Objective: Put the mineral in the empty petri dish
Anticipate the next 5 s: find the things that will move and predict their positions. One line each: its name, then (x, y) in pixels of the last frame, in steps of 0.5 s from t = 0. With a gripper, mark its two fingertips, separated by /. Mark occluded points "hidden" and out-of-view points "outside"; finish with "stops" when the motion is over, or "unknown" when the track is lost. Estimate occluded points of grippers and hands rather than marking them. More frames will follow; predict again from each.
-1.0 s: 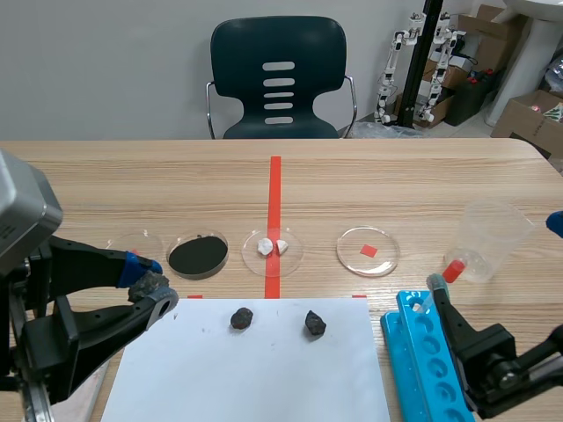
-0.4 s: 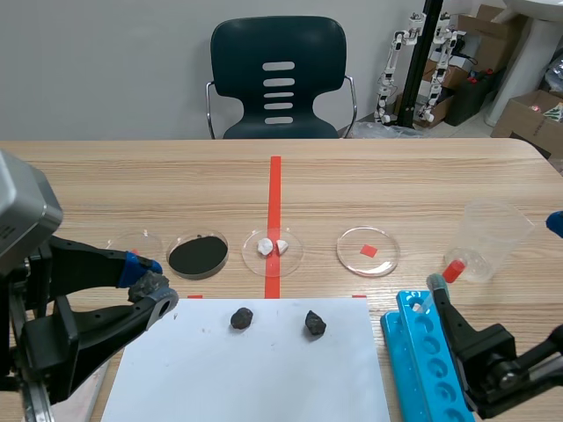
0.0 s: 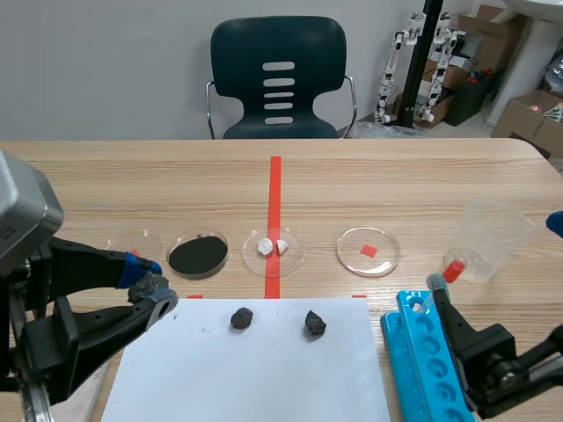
gray mineral rock: (149, 288) (148, 290) (134, 274) hidden hidden hidden hidden hidden (127, 261) stops
robot's left gripper: (154, 274)/(163, 288) (153, 276)/(162, 291) (133, 264)/(145, 271) (127, 217)/(138, 219) (128, 204)/(138, 204) (123, 234)/(133, 233) (121, 241)/(131, 241) (120, 244)/(132, 244) (105, 245)/(147, 243) (97, 216)/(158, 217) (100, 220)/(160, 222)
robot's right gripper: (436, 289)/(548, 233) (436, 289)/(548, 233) (436, 290)/(548, 233) (436, 290)/(548, 233) (436, 290)/(548, 233) (436, 290)/(548, 233) (436, 290)/(548, 233) (439, 300)/(549, 244) stops

